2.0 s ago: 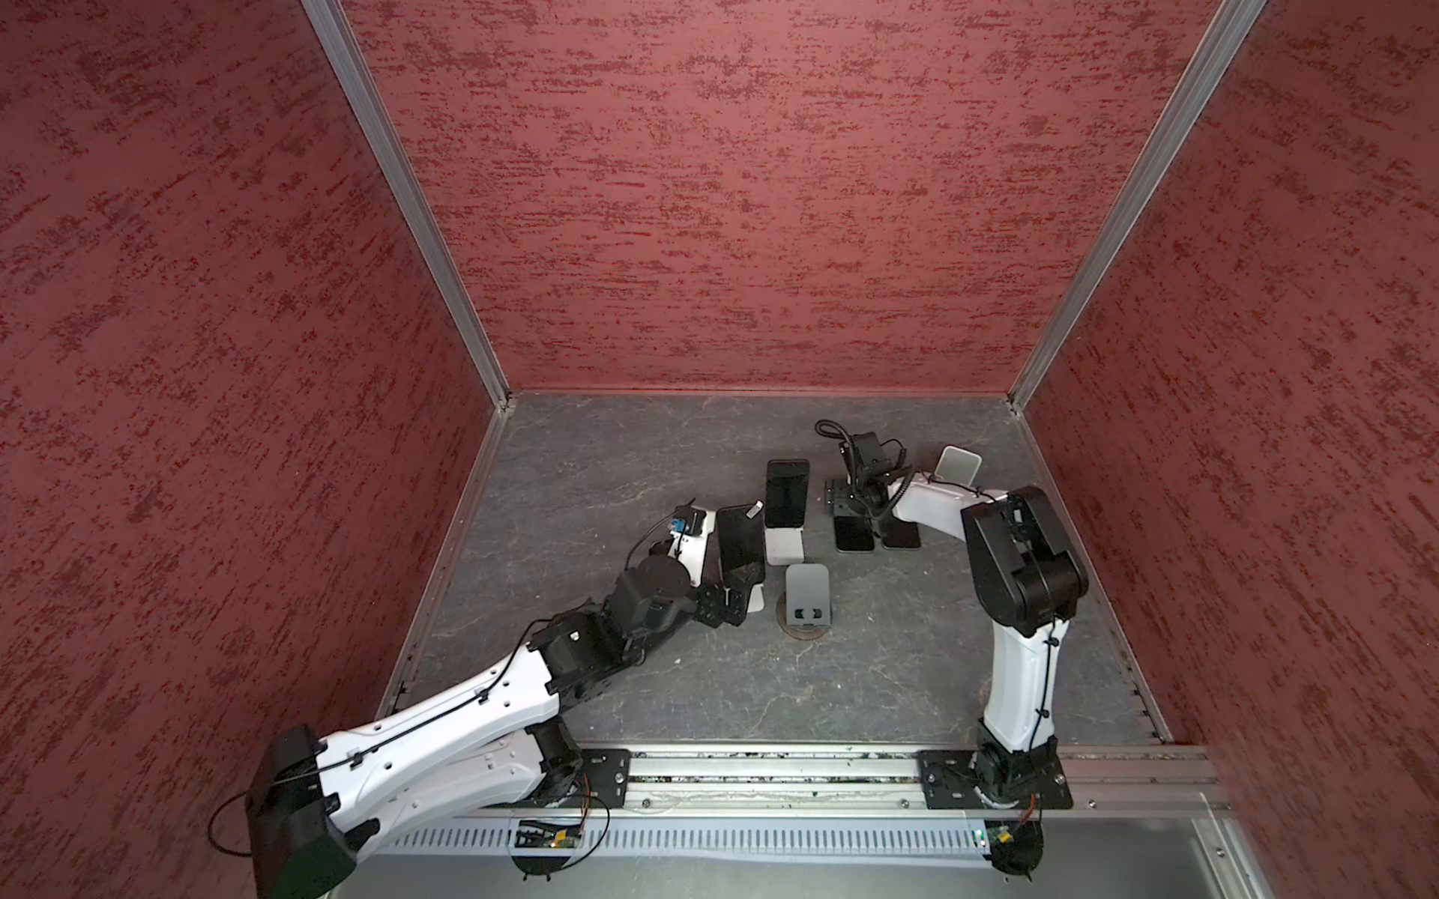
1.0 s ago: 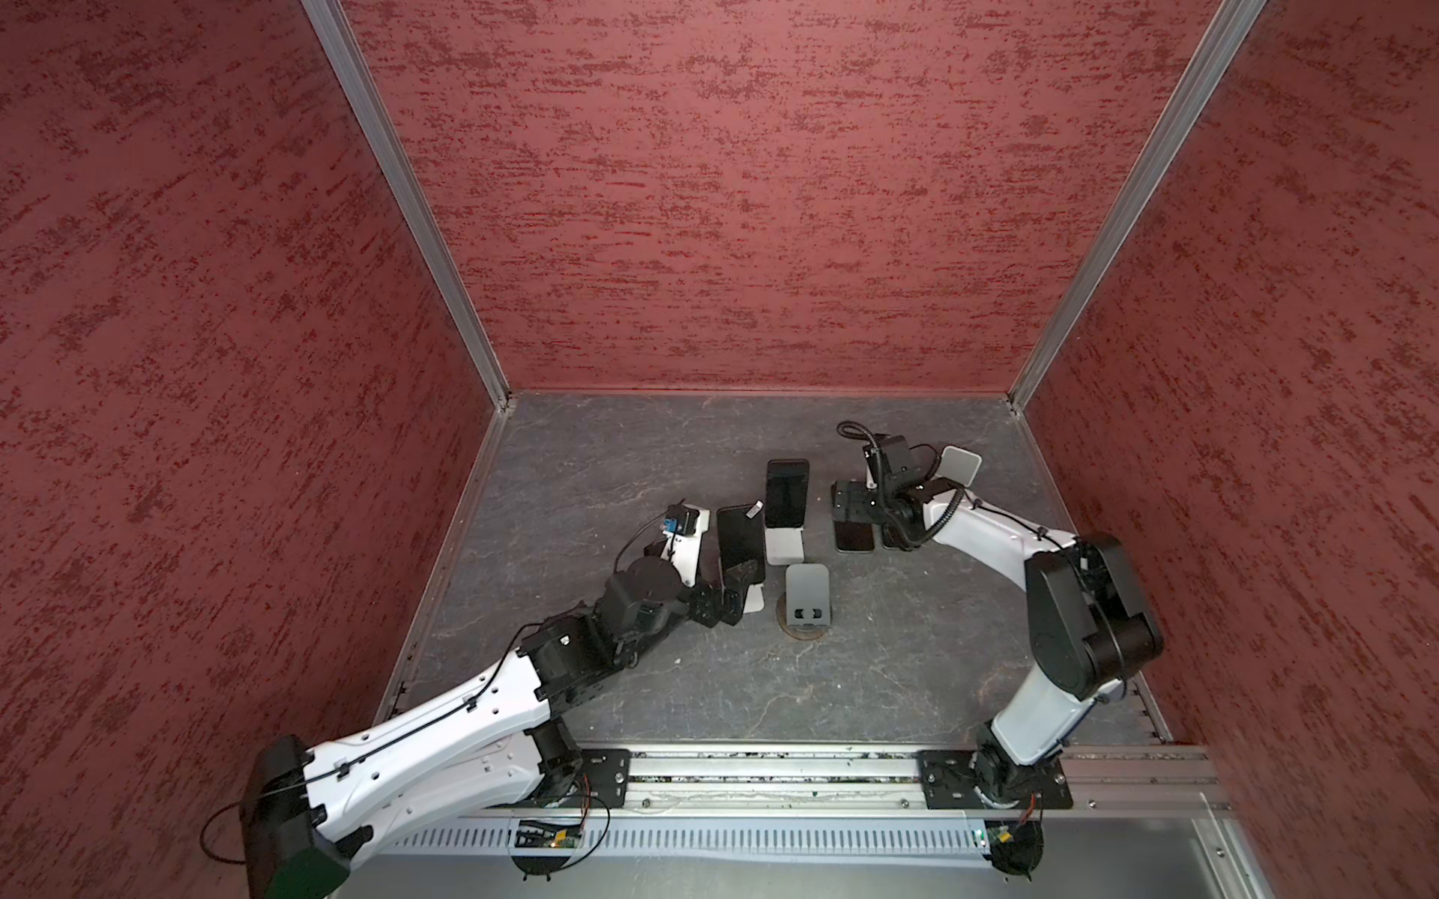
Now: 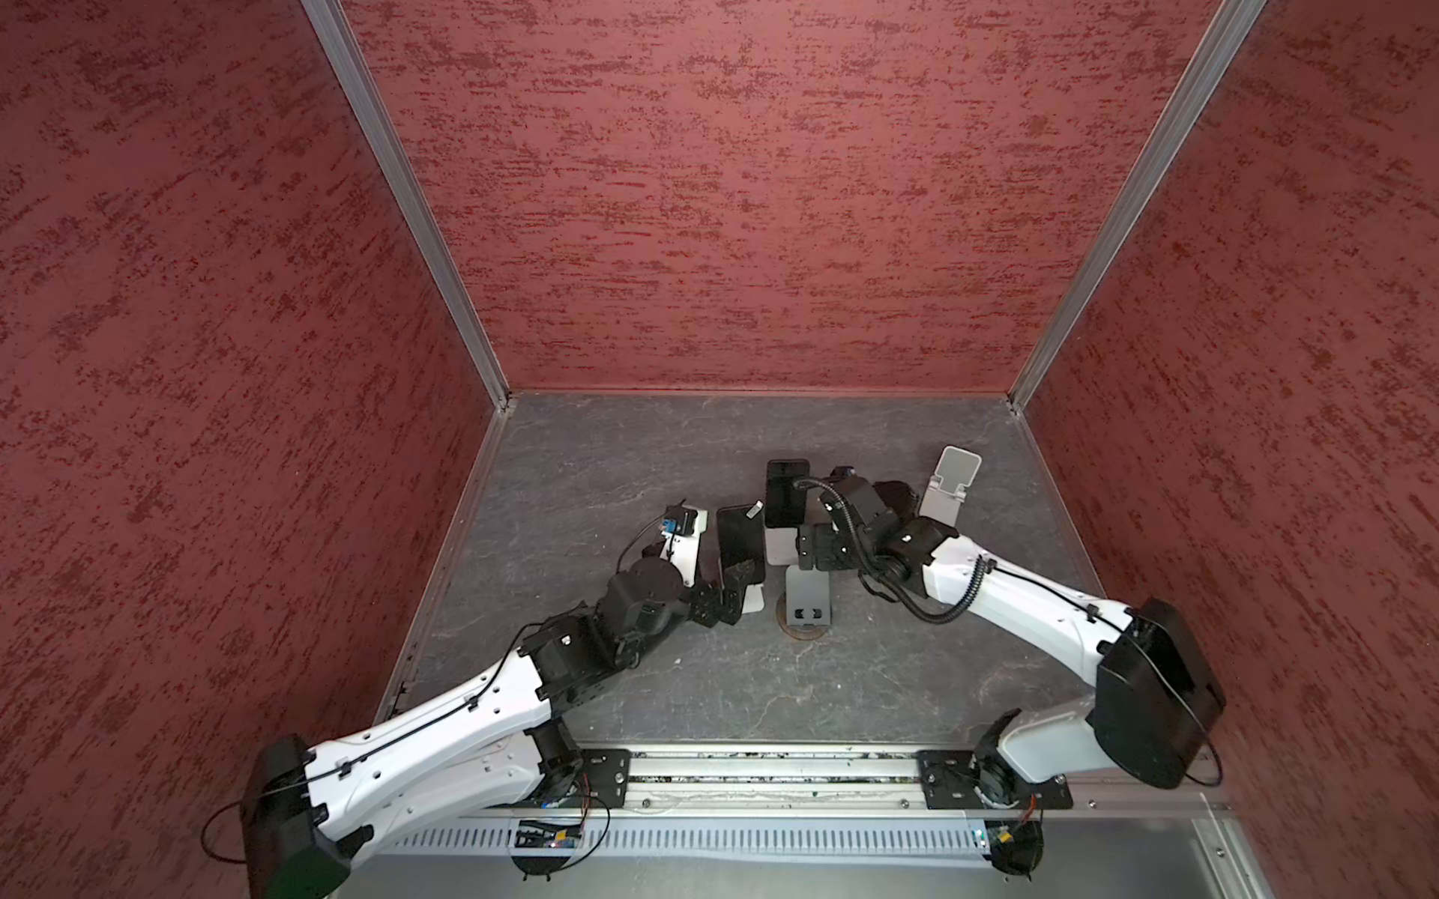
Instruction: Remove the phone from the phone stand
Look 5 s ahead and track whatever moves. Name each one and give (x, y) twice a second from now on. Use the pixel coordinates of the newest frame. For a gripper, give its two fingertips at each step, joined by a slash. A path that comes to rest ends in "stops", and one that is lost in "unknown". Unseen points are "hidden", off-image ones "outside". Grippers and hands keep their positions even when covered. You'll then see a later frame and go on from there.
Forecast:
grey phone stand with round wooden base: (807, 600) (807, 600) (807, 600) (807, 600) (819, 599) (866, 588) (916, 573) (944, 560) (962, 552) (972, 549) (977, 548)
robot's right gripper: (796, 543)/(847, 538) (778, 565)/(830, 558) (773, 577)/(822, 570) (786, 578)/(823, 575) (794, 580)/(833, 577) (852, 561)/(891, 563) (906, 543)/(946, 550) (936, 529)/(975, 539) (960, 519)/(998, 532) stops

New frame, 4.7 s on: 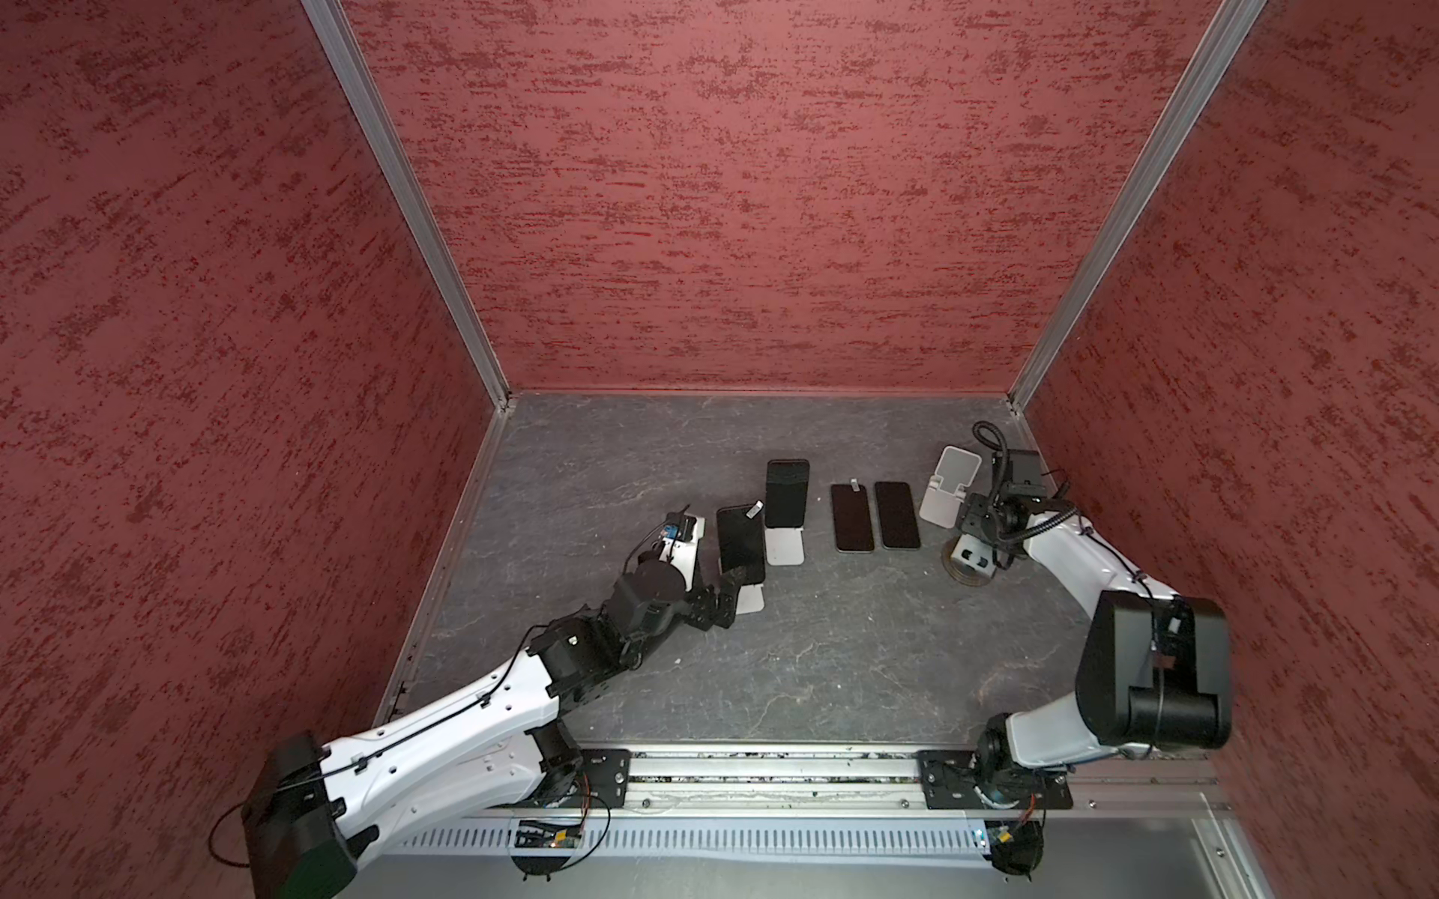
robot's left gripper: (688, 552)/(743, 571) (679, 551)/(736, 567) (679, 552)/(737, 568) (665, 552)/(725, 564) (658, 551)/(720, 556) (646, 564)/(708, 563) (645, 567)/(706, 561) (647, 570)/(705, 561) stops
robot's right gripper: (969, 519)/(1005, 533) (965, 516)/(1005, 532) (964, 499)/(1016, 521) (976, 480)/(1031, 504) (942, 454)/(995, 473) (881, 469)/(932, 480) (869, 479)/(918, 490) (865, 487)/(915, 496) (863, 498)/(913, 504) stops

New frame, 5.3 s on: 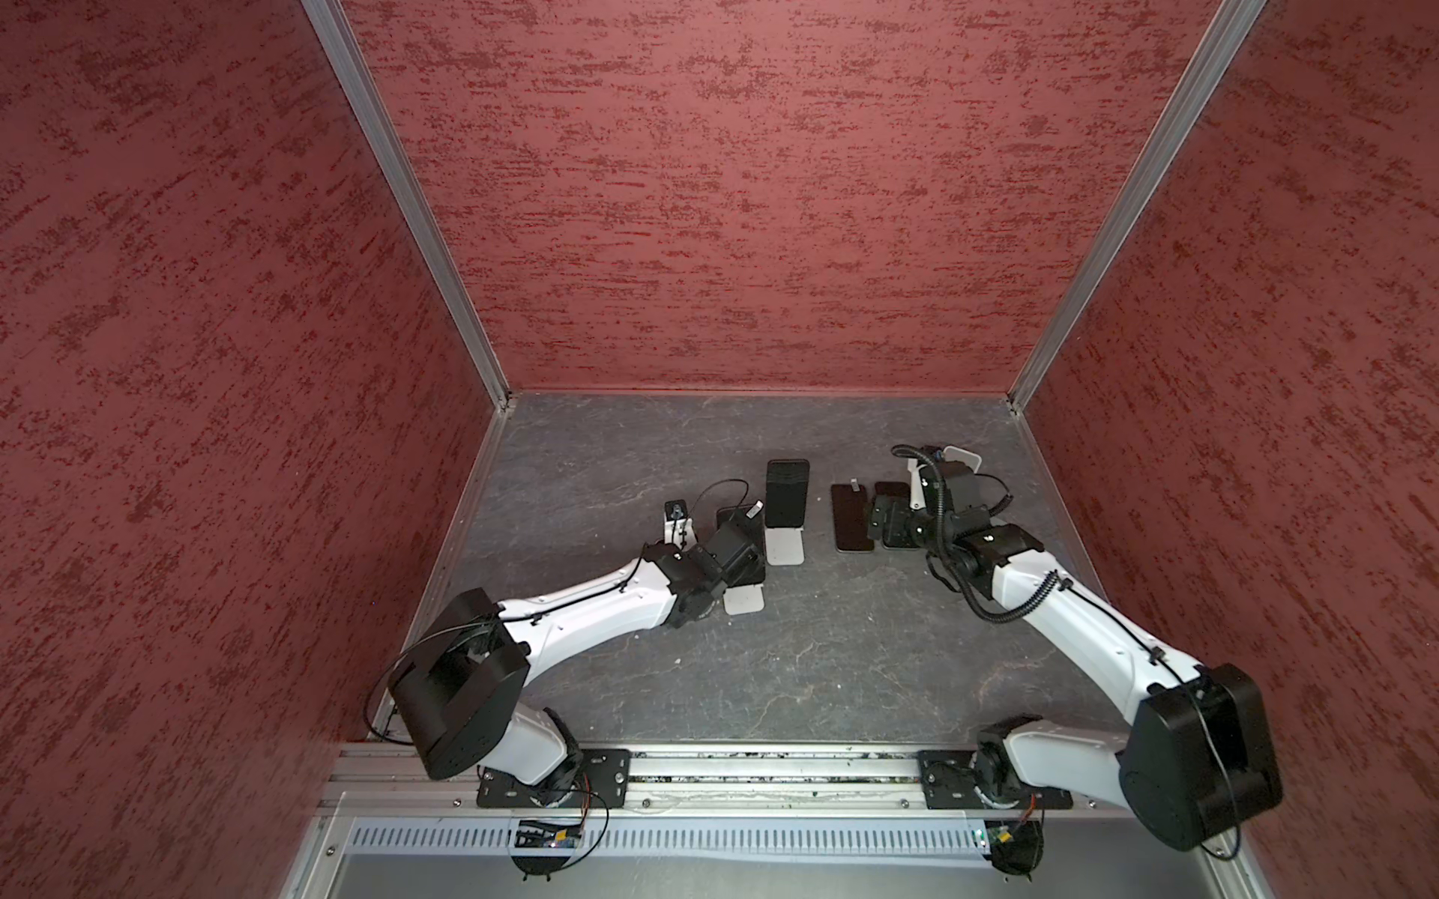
robot's left gripper: (658, 573)/(700, 566) (661, 572)/(704, 567) (662, 575)/(707, 573) (693, 566)/(739, 568) (731, 573)/(777, 582) (775, 588)/(819, 600) (818, 597)/(862, 607) (822, 599)/(864, 604) (816, 609)/(857, 612) stops
robot's right gripper: (864, 510)/(915, 513) (863, 512)/(914, 514) (863, 513)/(914, 515) (864, 512)/(915, 515) (868, 510)/(920, 513) (880, 503)/(933, 508) (892, 496)/(946, 501) (901, 498)/(956, 505) (910, 496)/(965, 504) stops

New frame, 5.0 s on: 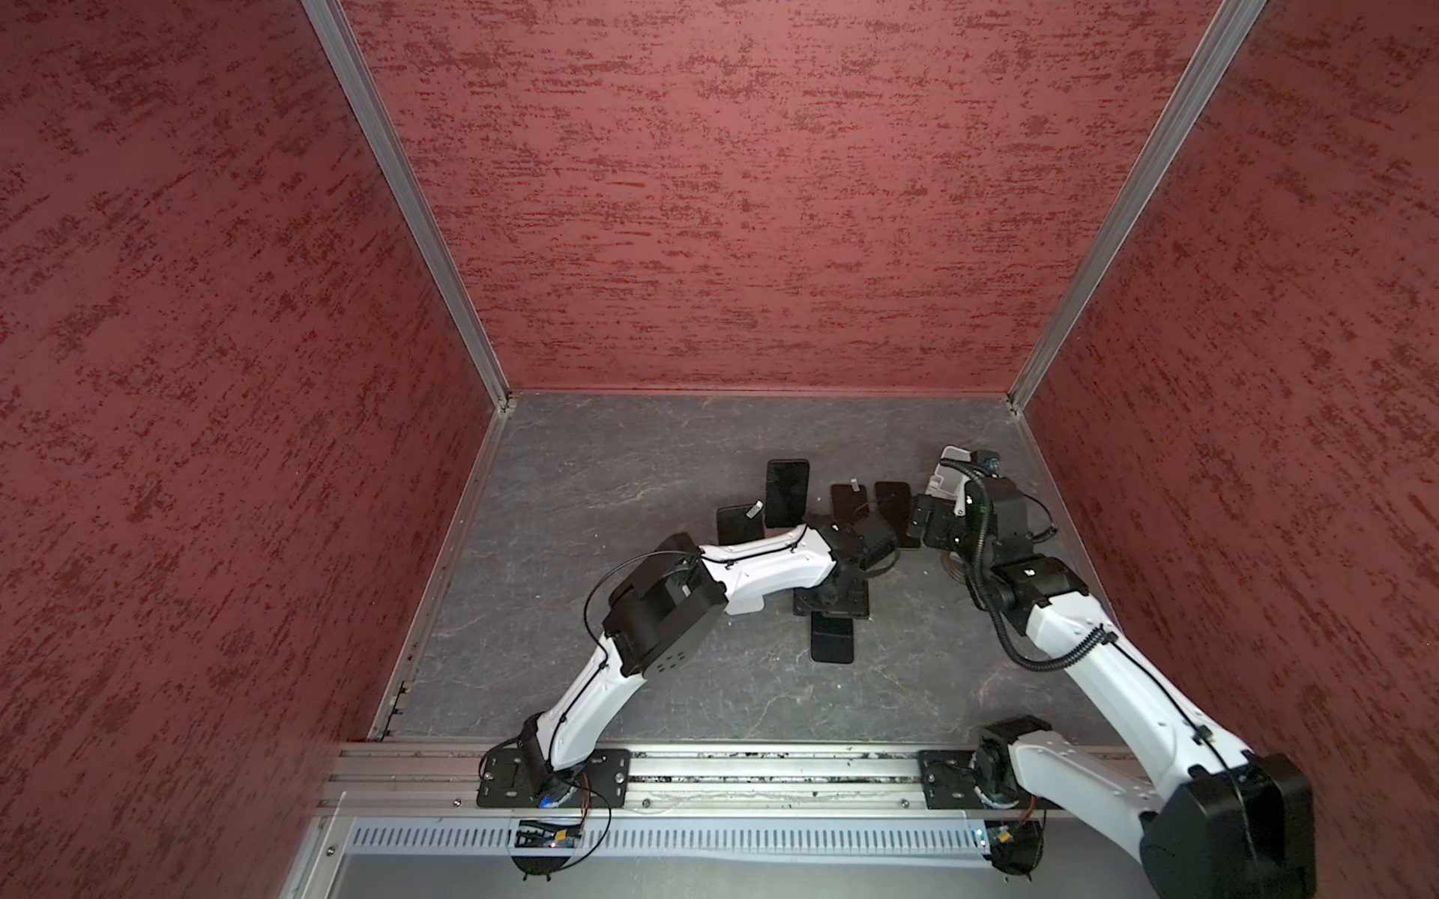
robot's left gripper: (811, 610)/(853, 612) (810, 609)/(855, 612) (809, 608)/(856, 611) (805, 591)/(854, 604) (785, 561)/(839, 579) (702, 572)/(764, 572) (640, 591)/(700, 576) (651, 588)/(708, 571) (652, 591)/(705, 577) (660, 589)/(699, 580) (650, 584)/(689, 575)
robot's right gripper: (913, 500)/(970, 508) (914, 500)/(970, 508) (915, 499)/(971, 507) (914, 499)/(970, 507) (908, 505)/(964, 513) (893, 497)/(945, 506) (868, 480)/(917, 487) stops

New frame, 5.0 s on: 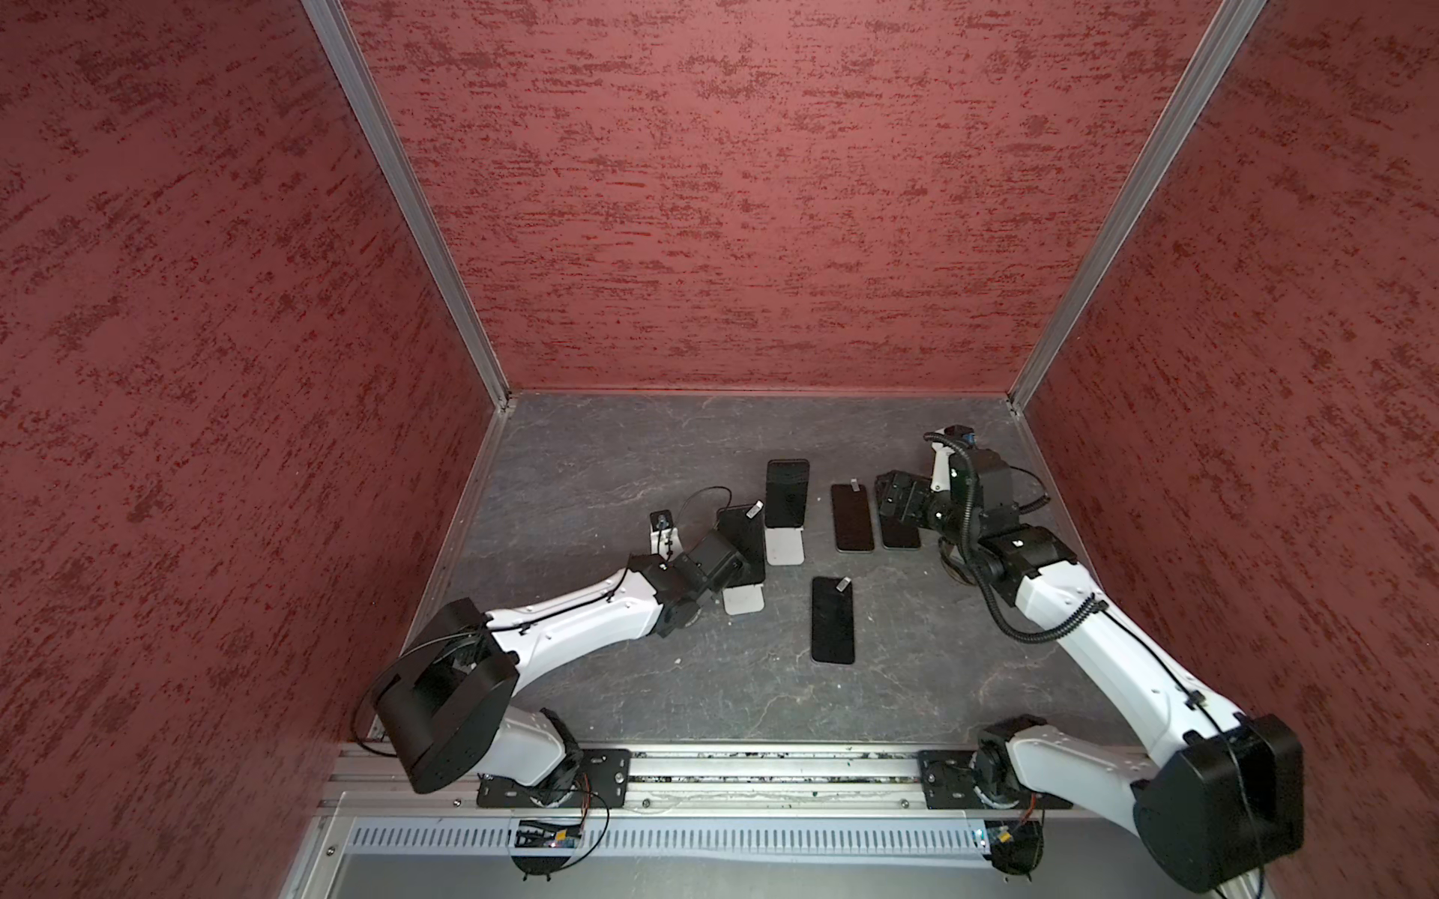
dark grey phone stand: hidden (645, 555) (630, 526) (642, 515) stops
robot's left gripper: (650, 584)/(689, 575) (616, 547)/(655, 536) (598, 526)/(635, 512) (614, 511)/(649, 500) (628, 513)/(663, 504) (626, 515)/(668, 504) (615, 510)/(669, 496) (612, 533)/(668, 520) (620, 548)/(675, 539) (637, 555)/(688, 553) (633, 562)/(684, 563)
robot's right gripper: (876, 480)/(926, 488) (876, 482)/(926, 490) (874, 485)/(925, 493) (875, 489)/(926, 495) (874, 492)/(926, 496) (873, 494)/(926, 498) (874, 497)/(926, 500) (859, 507)/(910, 508) (817, 536)/(867, 527) (776, 560)/(825, 545) (729, 557)/(778, 537)

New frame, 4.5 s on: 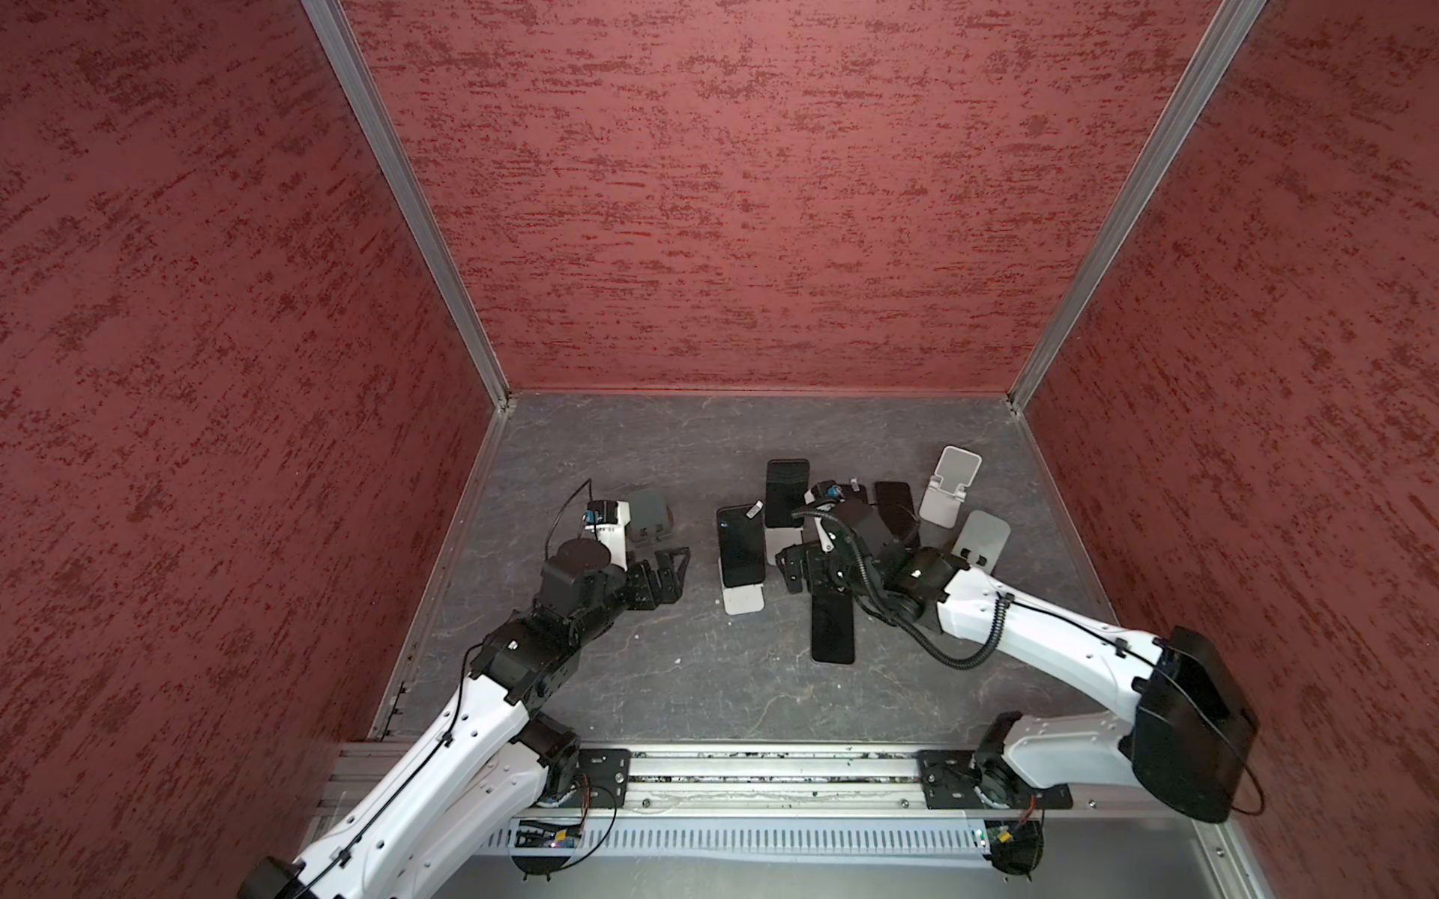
black phone with small tag: (740, 546) (740, 546) (740, 546) (740, 546) (740, 546) (740, 546) (743, 541) (754, 536) (791, 546) (837, 565) (869, 584)
robot's left gripper: (637, 555)/(688, 553) (633, 562)/(684, 563) (628, 567)/(680, 567) (625, 567)/(678, 568) (625, 568)/(678, 569) (625, 568)/(678, 569) (625, 569)/(678, 570) (628, 571)/(681, 572) (645, 565)/(696, 568) (664, 566)/(714, 571) (675, 565)/(726, 573)
robot's right gripper: (776, 560)/(825, 545) (729, 557)/(778, 537) (713, 552)/(765, 535) (716, 549)/(768, 536) (714, 547)/(762, 536) (720, 544)/(759, 536) (720, 543)/(759, 534) (729, 531)/(770, 522) (765, 543)/(805, 534) (824, 543)/(865, 540) (857, 571)/(898, 570)

